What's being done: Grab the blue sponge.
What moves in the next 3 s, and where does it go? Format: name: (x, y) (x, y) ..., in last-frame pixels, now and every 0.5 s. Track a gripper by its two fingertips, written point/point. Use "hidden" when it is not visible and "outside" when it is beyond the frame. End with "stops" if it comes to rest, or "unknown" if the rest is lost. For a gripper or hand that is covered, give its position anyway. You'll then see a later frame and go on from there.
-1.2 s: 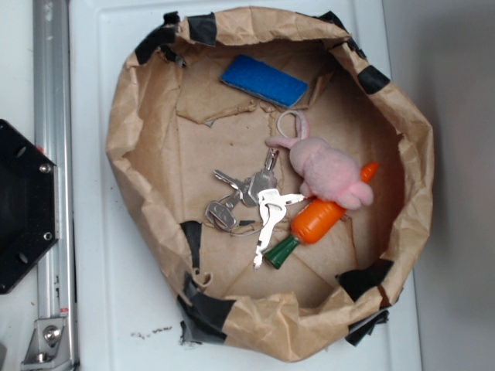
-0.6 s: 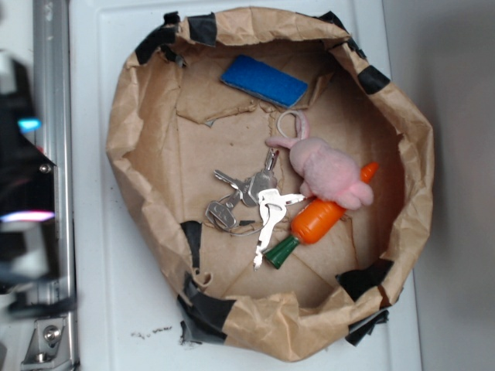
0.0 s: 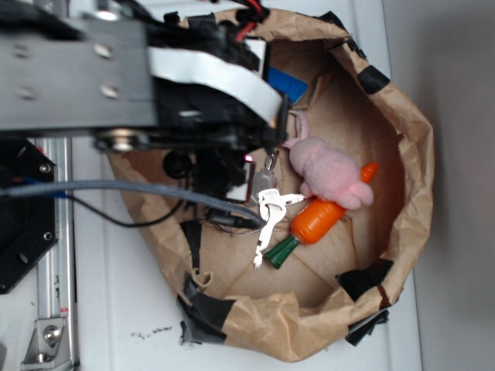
blue sponge: (264, 81) (264, 81) (264, 81) (264, 81) (265, 89) (251, 97) (231, 133)
gripper: (236, 158)/(251, 73) (245, 146)/(261, 77) (245, 126)/(262, 66) (250, 115)/(270, 59) (255, 111)/(271, 68) (244, 114)/(255, 77) (227, 152)/(234, 112)

